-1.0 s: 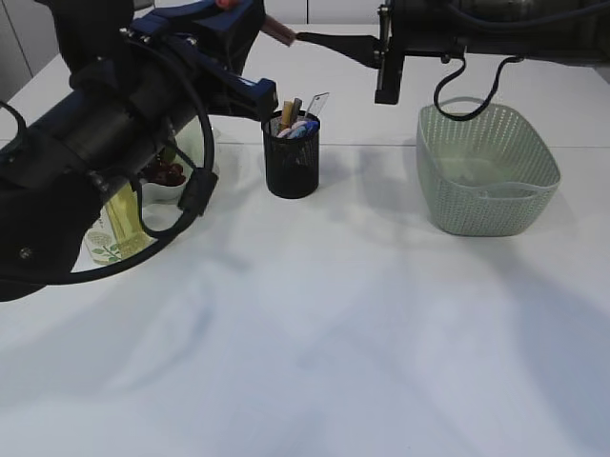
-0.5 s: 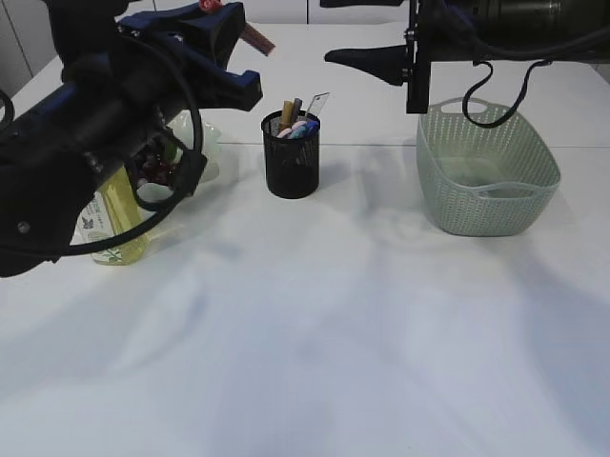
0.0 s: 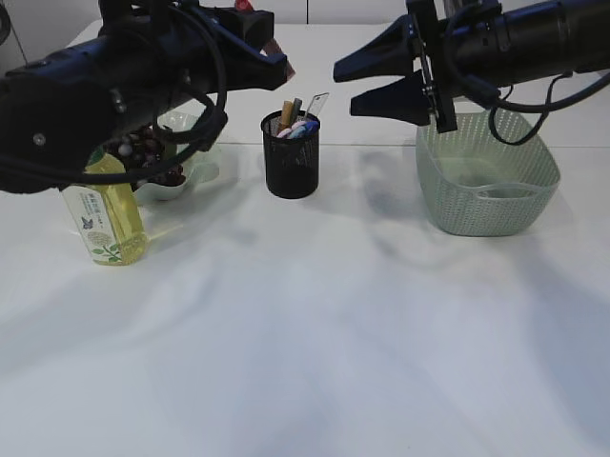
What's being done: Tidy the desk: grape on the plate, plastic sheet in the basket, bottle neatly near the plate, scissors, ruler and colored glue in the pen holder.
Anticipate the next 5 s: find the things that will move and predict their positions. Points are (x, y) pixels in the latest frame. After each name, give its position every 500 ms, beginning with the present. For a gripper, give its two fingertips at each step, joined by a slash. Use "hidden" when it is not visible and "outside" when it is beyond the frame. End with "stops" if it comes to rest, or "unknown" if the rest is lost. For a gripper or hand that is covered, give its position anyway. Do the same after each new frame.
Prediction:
red glitter glue stick: (265, 39) (252, 31) (257, 33) (266, 52) (267, 79) (272, 101) (277, 115) (277, 117) (278, 131) (278, 142) (278, 145)
robot's left gripper: (264, 19)/(275, 21) (238, 4)/(249, 6) (254, 0)/(264, 1) (261, 17)/(271, 18) (270, 56)/(278, 57) (276, 74)/(284, 75) (279, 80)/(287, 81) (280, 82)/(288, 83) (275, 88)/(293, 91) (277, 78)/(297, 81) (265, 71)/(286, 75)
robot's right gripper: (331, 74)/(344, 106) (365, 137)/(386, 153) (470, 108)/(504, 110) (511, 102)/(549, 101) (519, 103)/(557, 100) stops

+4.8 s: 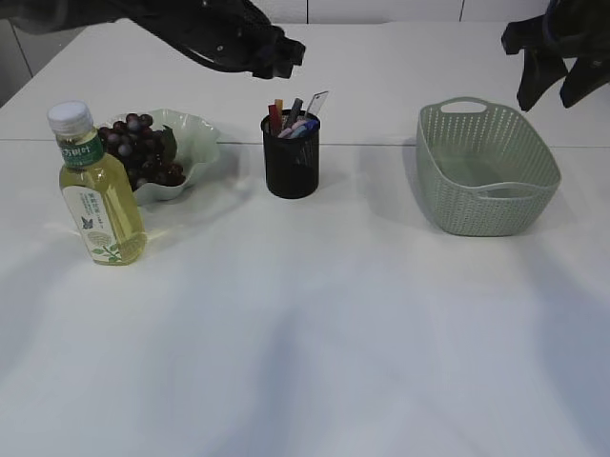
robot's left gripper: (276, 64)/(297, 67) (222, 58)/(246, 62) outside outside outside outside outside stops
robot's right gripper: (523, 103)/(562, 100) (515, 103)/(554, 101) (504, 96)/(542, 97) (494, 79)/(532, 83) (501, 59)/(539, 63) (569, 87)/outside (537, 100)/outside outside stops

